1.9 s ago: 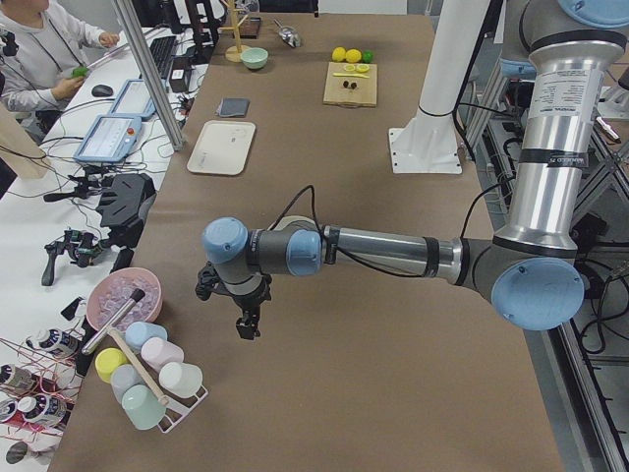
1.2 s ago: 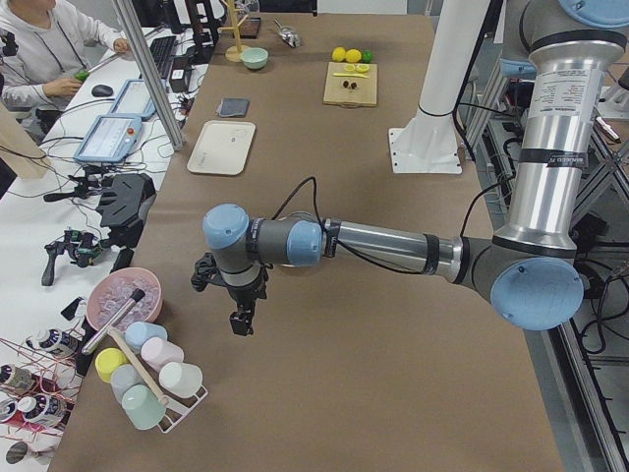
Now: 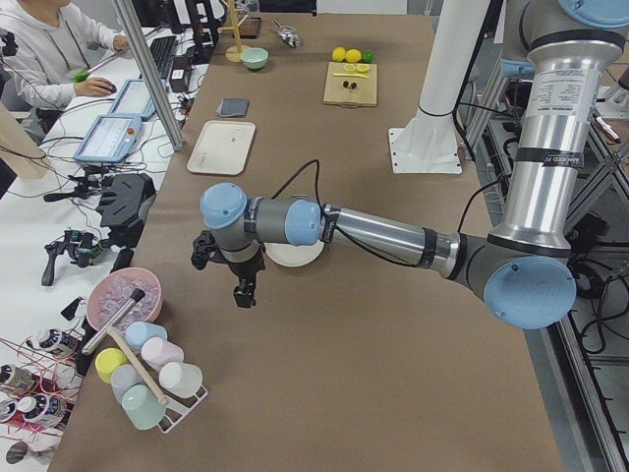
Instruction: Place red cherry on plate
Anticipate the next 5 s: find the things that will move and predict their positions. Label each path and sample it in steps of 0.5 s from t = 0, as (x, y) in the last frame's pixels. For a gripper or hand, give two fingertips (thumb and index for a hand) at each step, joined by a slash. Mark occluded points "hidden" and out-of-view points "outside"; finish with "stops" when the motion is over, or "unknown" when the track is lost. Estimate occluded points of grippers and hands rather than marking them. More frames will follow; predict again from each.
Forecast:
round cream plate: (295, 241) (295, 241) (295, 241) (295, 241) (295, 241) (293, 237) (290, 232) (288, 226) (275, 199) (276, 169) (294, 150)
robot's left gripper: (252, 305)/(262, 273) (268, 282)/(273, 254) (281, 282)/(284, 256) (283, 276)/(285, 251) (285, 279)/(287, 256) (289, 274)/(290, 258) (290, 266)/(291, 263) (290, 257)/(290, 255) (279, 218)/(279, 217) (288, 186)/(288, 185) (307, 163)/(306, 162)

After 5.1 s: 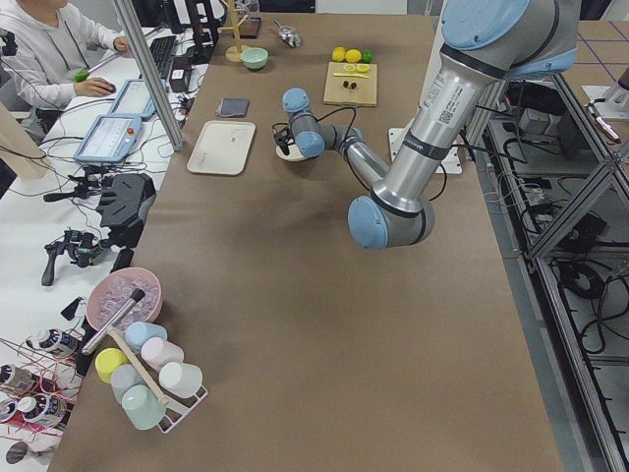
round cream plate: (298, 146) (311, 136) (315, 139) stops
robot's left gripper: (311, 160)/(310, 159) (326, 149)/(325, 148) (327, 155)/(321, 144) (302, 177)/(294, 159) (275, 220)/(276, 198) (255, 261)/(264, 236) (248, 292)/(261, 264) stops
robot's right gripper: (312, 14)/(310, 5) (312, 14)/(311, 5) (312, 14)/(311, 5) (313, 15)/(312, 7) (314, 16)/(314, 8) (314, 16)/(314, 8) (315, 17)/(314, 8) (312, 18)/(313, 11) (315, 29)/(317, 23) (323, 52)/(324, 46) (328, 68)/(331, 64)

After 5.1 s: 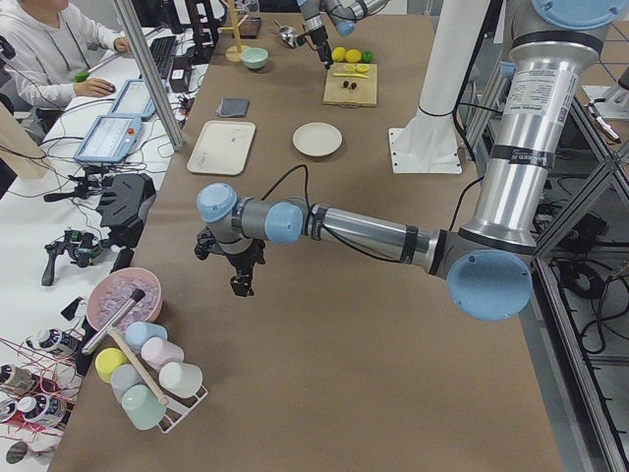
pair of dark red cherries: (350, 85) (350, 85) (350, 85) (350, 85) (350, 85) (350, 85) (348, 85) (339, 84) (330, 84) (323, 88) (322, 106)
robot's right gripper: (329, 70)/(332, 66) (336, 80)/(339, 76) (344, 83)/(347, 79) (346, 80)/(349, 76) (346, 83)/(348, 78) (346, 84)/(348, 79) (346, 84)/(348, 81) (345, 83)/(345, 82) (332, 84)/(332, 82) (318, 82)/(320, 81) (320, 106)/(321, 104)

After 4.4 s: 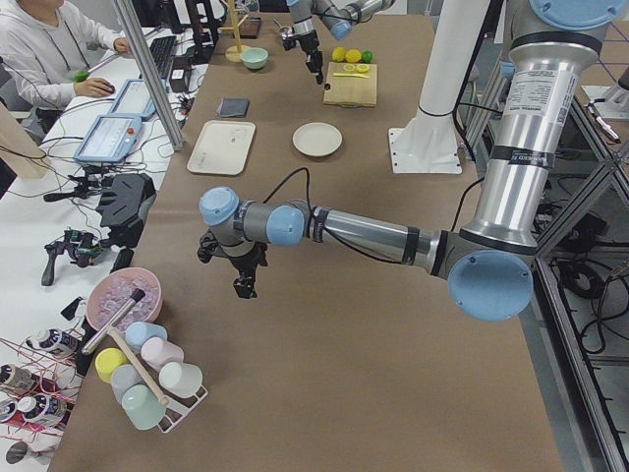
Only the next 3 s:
pair of dark red cherries: (323, 84) (322, 102) (321, 120) (320, 137) stops
hand on the right: (122, 50)/(129, 49) (122, 50)/(129, 49) (122, 50)/(129, 49) (121, 51)/(128, 50) (110, 57)/(117, 56) (99, 63)/(105, 62) (92, 67)/(99, 67)
robot's right gripper: (321, 82)/(322, 81) (319, 98)/(321, 96) (318, 126)/(320, 124) (315, 134)/(320, 128) (305, 113)/(313, 102) (301, 77)/(305, 65) (307, 49)/(307, 38)

